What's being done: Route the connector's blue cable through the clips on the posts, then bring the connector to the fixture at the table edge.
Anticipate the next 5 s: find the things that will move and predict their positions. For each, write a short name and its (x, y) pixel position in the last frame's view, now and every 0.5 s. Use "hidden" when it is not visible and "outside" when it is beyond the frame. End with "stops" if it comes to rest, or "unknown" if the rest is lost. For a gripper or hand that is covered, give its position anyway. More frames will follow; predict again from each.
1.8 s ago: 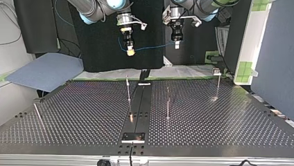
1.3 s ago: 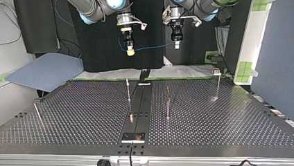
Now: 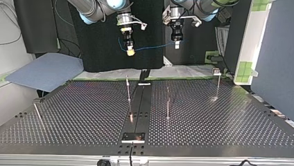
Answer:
blue cable with connector: (148, 47) (148, 47) (148, 47) (148, 47) (148, 47) (149, 47) (149, 44) (150, 41) (151, 43) (150, 50) (147, 57)
robot's left gripper: (177, 48) (177, 48) (177, 48) (177, 48) (177, 48) (176, 48) (171, 50) (171, 47) (175, 49) (174, 58) (178, 65)
robot's right gripper: (131, 53) (131, 53) (131, 53) (131, 53) (131, 53) (131, 53) (135, 48) (135, 43) (137, 46) (135, 52) (129, 60)

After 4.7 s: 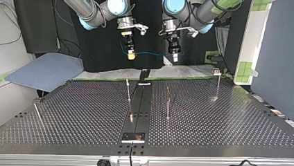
blue cable with connector: (149, 53) (147, 61) (145, 70) (145, 74) (147, 78) (147, 80) (146, 82) (145, 84) (144, 85) (142, 88) (143, 91)
robot's left gripper: (175, 61) (180, 68) (185, 76) (186, 80) (188, 85) (191, 90) (186, 92) (186, 97) (182, 98) (182, 102) (183, 107)
robot's right gripper: (133, 56) (127, 64) (118, 74) (116, 78) (116, 82) (115, 83) (114, 83) (111, 86) (109, 87) (107, 89) (106, 92)

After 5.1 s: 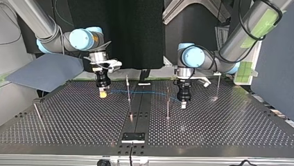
blue cable with connector: (143, 92) (145, 94) (145, 97) (146, 95) stops
robot's left gripper: (183, 108) (184, 110) (187, 114) (187, 113) (189, 111) (185, 104) (184, 96) (178, 86) (173, 83) (175, 82) (171, 84)
robot's right gripper: (106, 93) (108, 99) (106, 106) (107, 106) (109, 105) (110, 105) (110, 104) (112, 103) stops

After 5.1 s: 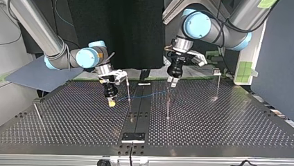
robot's left gripper: (172, 84) (173, 84) (171, 83) (171, 83) (168, 83) (158, 83) (144, 84) (149, 85) (155, 87) (160, 88) (159, 90)

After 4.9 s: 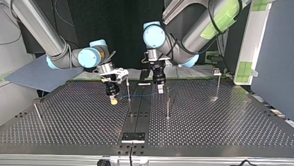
blue cable with connector: (150, 95) (150, 95) (150, 95) (150, 95) (151, 95) (151, 96) (151, 94) (151, 88) (151, 82) (151, 78) (152, 75)
robot's left gripper: (161, 90) (157, 90) (154, 94) (155, 101) (157, 101) (157, 101) (160, 97) (157, 93) (152, 83) (148, 76) (147, 73)
robot's right gripper: (116, 100) (117, 99) (117, 99) (117, 98) (117, 98) (117, 98) (117, 97) (113, 95) (108, 92) (105, 87) (101, 80)

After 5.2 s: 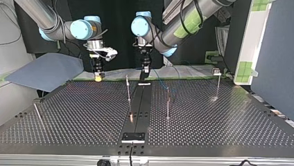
blue cable with connector: (152, 74) (153, 73) (153, 75) (154, 76) (153, 78) (151, 78) (151, 78) (149, 77) (149, 77) (148, 79) (149, 81)
robot's left gripper: (147, 72) (147, 71) (147, 73) (146, 73) (145, 76) (145, 77) (145, 76) (143, 74) (143, 75) (142, 78) (144, 82)
robot's right gripper: (100, 78) (104, 66) (108, 66) (108, 73) (105, 77) (102, 80) (101, 81) (100, 82) (97, 85) stops

